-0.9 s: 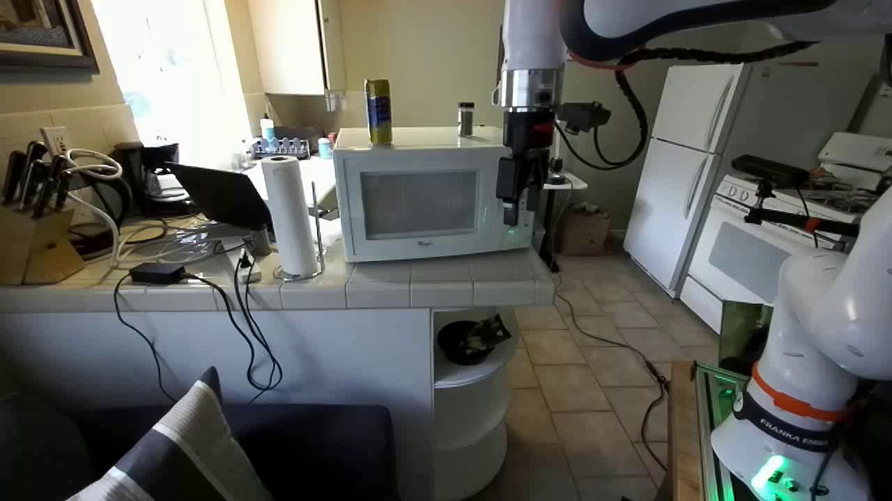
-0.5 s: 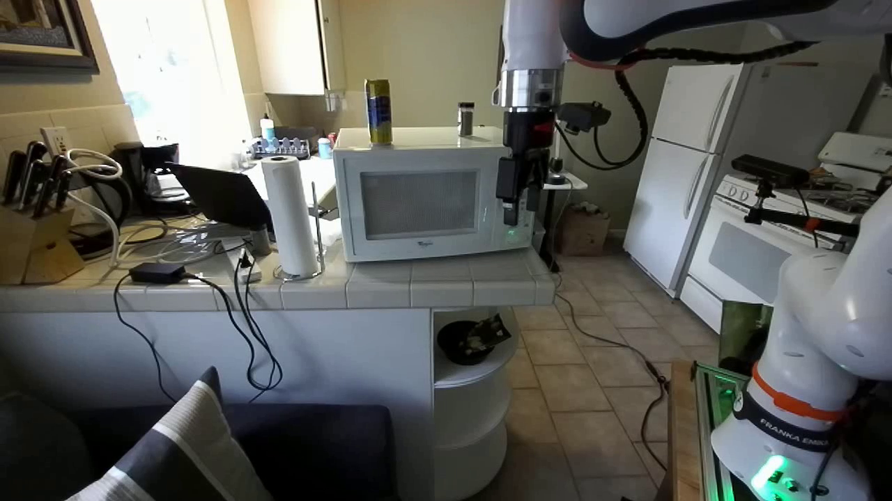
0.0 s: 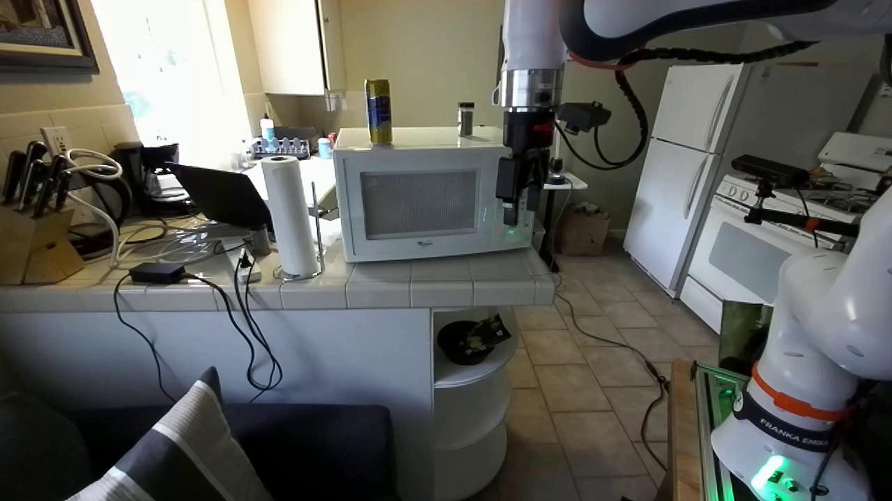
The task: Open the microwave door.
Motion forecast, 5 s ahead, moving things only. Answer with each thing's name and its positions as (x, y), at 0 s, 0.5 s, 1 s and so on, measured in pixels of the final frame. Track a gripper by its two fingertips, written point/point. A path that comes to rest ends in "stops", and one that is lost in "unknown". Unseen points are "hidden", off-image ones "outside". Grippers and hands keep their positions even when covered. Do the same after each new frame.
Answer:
gripper: (532, 210)/(512, 224) (521, 210)/(494, 228) (529, 229)/(512, 238) (532, 249)/(531, 249) (532, 246)/(532, 246) (526, 246)/(526, 246) (523, 244)/(523, 244) (516, 239)/(516, 239) stops

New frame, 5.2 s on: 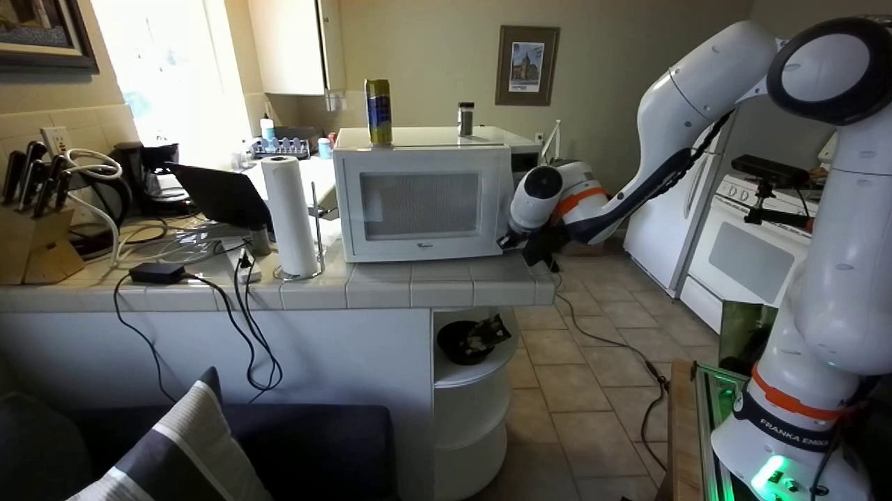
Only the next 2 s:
gripper: (513, 243)/(513, 244) (522, 268)/(522, 268) (536, 282)/(536, 282) (553, 263)/(553, 263) (581, 234)/(575, 239)

